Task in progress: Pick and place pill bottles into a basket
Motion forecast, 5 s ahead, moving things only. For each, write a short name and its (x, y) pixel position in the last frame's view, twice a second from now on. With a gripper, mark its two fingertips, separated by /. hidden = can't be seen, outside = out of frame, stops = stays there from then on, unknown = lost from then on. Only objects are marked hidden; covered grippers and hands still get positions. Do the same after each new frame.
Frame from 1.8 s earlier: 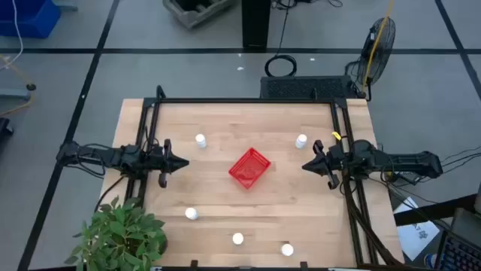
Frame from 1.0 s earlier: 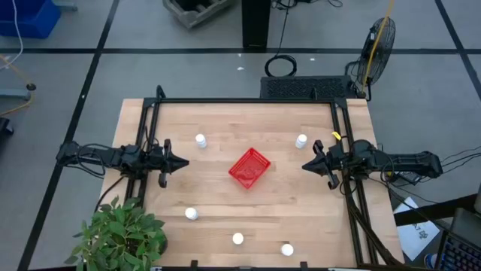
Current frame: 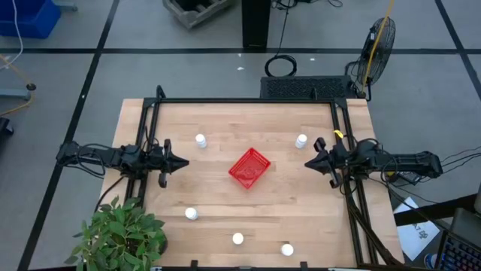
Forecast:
white pill bottle: (301, 141) (301, 141) (301, 141) (301, 141) (301, 141) (301, 141) hidden hidden (296, 140) (284, 145) (265, 152)
robot's right gripper: (305, 164)/(305, 164) (307, 165)/(307, 165) (300, 155)/(300, 155) (289, 141)/(294, 134) (294, 132)/(306, 124) (295, 134)/(308, 127) (296, 141)/(308, 134) (297, 141)/(307, 135) (298, 141)/(303, 137) (282, 143)/(286, 139) (265, 155)/(267, 149)

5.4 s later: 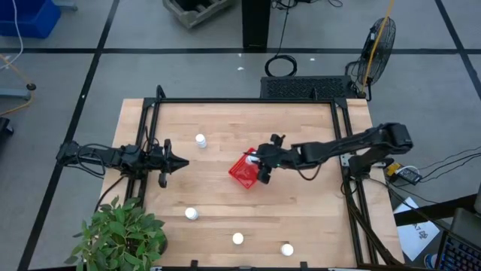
robot's right gripper: (253, 159)/(255, 153) (252, 163)/(255, 157) (252, 163)/(255, 156) (251, 164)/(254, 154) (250, 165)/(253, 153) (254, 197)/(254, 185) (274, 240)/(272, 222) (286, 260)/(284, 241) (287, 261)/(286, 243) (287, 257)/(286, 241) (286, 254)/(286, 243)

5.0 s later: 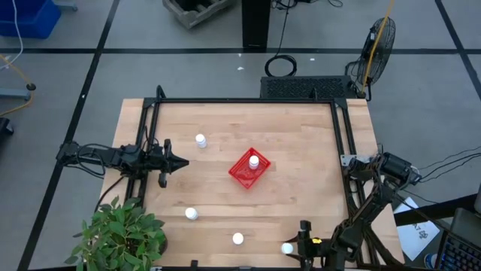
white pill bottle: (287, 248) (280, 238) (262, 207) (244, 175) stops
robot's right gripper: (286, 254)/(286, 243) (280, 245)/(280, 236) (260, 209)/(260, 201) (240, 174)/(241, 166) (238, 174)/(239, 167) (238, 172)/(240, 165) (237, 175)/(239, 167) (237, 176)/(239, 166) (237, 177)/(240, 165) (237, 177)/(240, 165) (246, 177)/(248, 165)

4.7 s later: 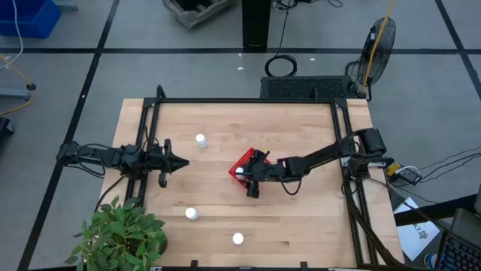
robot's left gripper: (189, 162)/(189, 164) (189, 162)/(189, 164) (189, 162)/(189, 164) (189, 162)/(189, 164) (189, 162)/(189, 164) (189, 162)/(189, 164) (189, 162)/(189, 164) (189, 162)/(189, 164) (188, 158)/(188, 160) (192, 169)/(192, 170) (208, 179)/(208, 180)
robot's right gripper: (238, 178)/(241, 166) (252, 177)/(253, 163) (277, 175)/(276, 160) (293, 173)/(292, 160) (297, 178)/(296, 167) (303, 162)/(304, 152) (306, 157)/(308, 149) stops

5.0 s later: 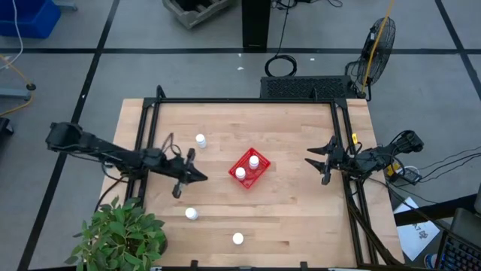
white pill bottle: (238, 239) (238, 239) (238, 239) (238, 239) (238, 239) (238, 239) (239, 236) (245, 225) (252, 192) (255, 173) (254, 172)
robot's left gripper: (208, 179)/(208, 180) (226, 218)/(226, 219) (239, 226)/(230, 239) (239, 227)/(229, 244) (244, 230)/(234, 246) (247, 231)/(237, 247) (245, 232)/(239, 242) (251, 222)/(246, 232) (258, 185)/(255, 195) (257, 166)/(256, 176) (256, 166)/(256, 176)

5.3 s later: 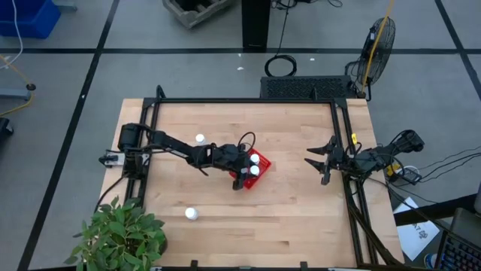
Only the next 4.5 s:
robot's left gripper: (257, 166)/(256, 176) (257, 164)/(257, 176) (248, 159)/(246, 173) (214, 141)/(216, 155) (195, 130)/(201, 141) (196, 133)/(202, 144) (195, 131)/(201, 142) (198, 133)/(203, 144) (200, 133)/(205, 144) (203, 136)/(206, 142)

